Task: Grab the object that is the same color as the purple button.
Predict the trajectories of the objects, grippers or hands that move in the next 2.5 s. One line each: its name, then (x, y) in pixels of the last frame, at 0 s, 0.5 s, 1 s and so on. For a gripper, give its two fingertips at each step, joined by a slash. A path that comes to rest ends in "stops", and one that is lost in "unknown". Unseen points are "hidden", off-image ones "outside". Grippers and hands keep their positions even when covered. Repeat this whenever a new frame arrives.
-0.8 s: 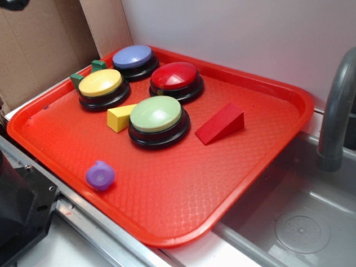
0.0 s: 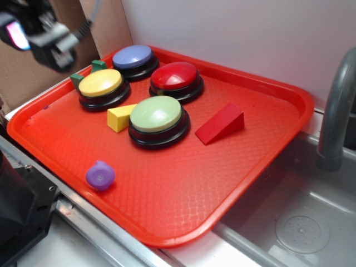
small purple toy duck: (101, 176) (101, 176) (101, 176) (97, 175) (91, 156) (83, 107)
robot's right gripper: (34, 53)/(65, 68) (75, 120)/(105, 143) (85, 153)/(113, 176) (88, 168)/(115, 189) (86, 167)/(106, 179) (80, 110)/(101, 117)

